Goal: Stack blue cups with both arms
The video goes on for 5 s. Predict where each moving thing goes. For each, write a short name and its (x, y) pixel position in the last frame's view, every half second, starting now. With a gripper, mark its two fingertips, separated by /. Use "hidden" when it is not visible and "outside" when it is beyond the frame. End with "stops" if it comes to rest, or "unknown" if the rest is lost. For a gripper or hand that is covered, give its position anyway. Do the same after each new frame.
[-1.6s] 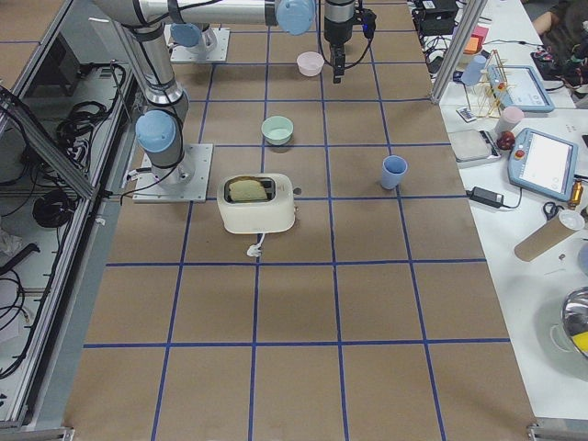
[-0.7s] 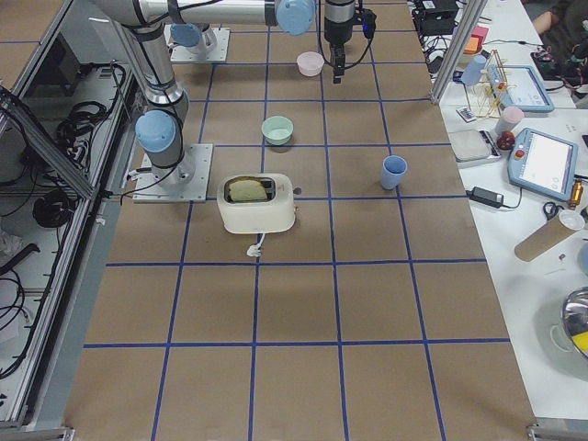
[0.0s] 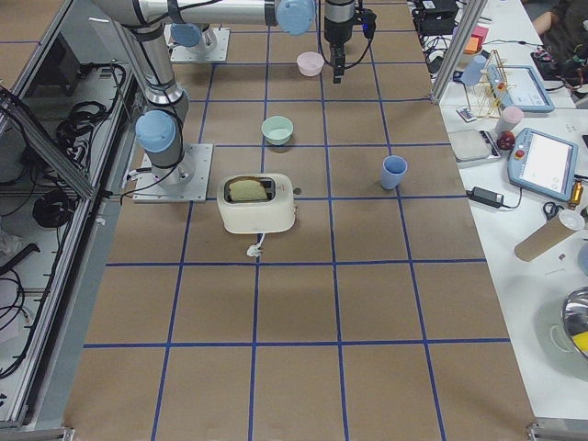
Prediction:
left gripper: outside outside outside outside outside outside outside (320, 78)/(320, 74) (323, 71)/(323, 66) (326, 64)/(326, 58) (328, 60)/(328, 53)
right gripper: (337, 84)/(337, 76) (337, 84)/(337, 76) (337, 84)/(337, 76) (337, 84)/(337, 76) (337, 84)/(337, 76) (337, 84)/(337, 76) (337, 84)/(337, 76) (337, 84)/(337, 76) (339, 85)/(339, 77) (342, 86)/(342, 78) (358, 107)/(357, 99)

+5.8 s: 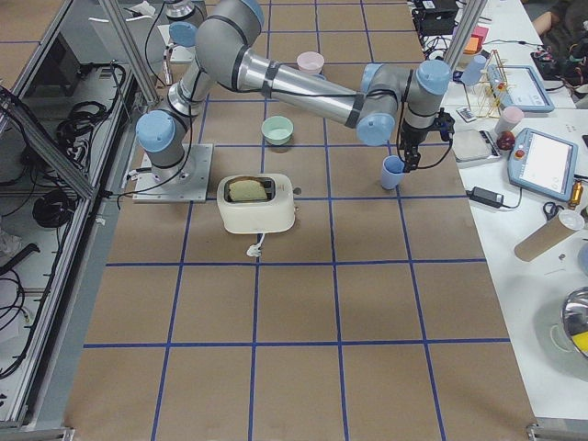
blue cup: (393, 172) (393, 172) (393, 172) (393, 170) (387, 158) (364, 116) (341, 73) (331, 69) (321, 67) (319, 71) (318, 76)
right gripper: (407, 173)/(405, 164) (404, 184)/(401, 175) (396, 184)/(394, 175) (396, 179)/(395, 173) (391, 164)/(390, 160) (368, 119)/(368, 115) (345, 74)/(345, 70) (334, 70)/(334, 65) (324, 67)/(324, 63) (325, 72)/(325, 66) (328, 77)/(327, 70)

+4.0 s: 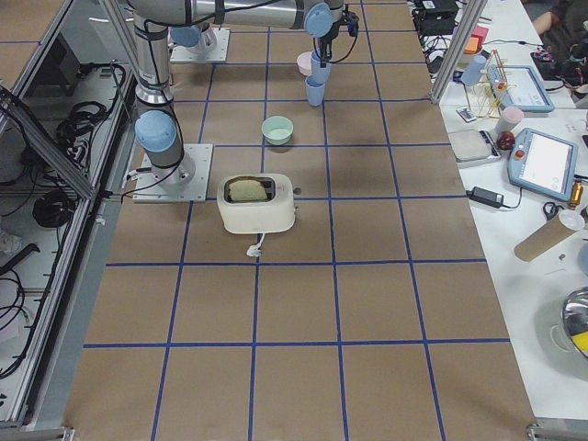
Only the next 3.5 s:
blue cup: (321, 67) (319, 72) (318, 76) stops
right gripper: (323, 67)/(323, 62) (326, 72)/(325, 67) (328, 77)/(327, 71) (332, 83)/(331, 75) (346, 91)/(345, 83) (352, 93)/(351, 85) (343, 85)/(343, 77) (334, 77)/(334, 70)

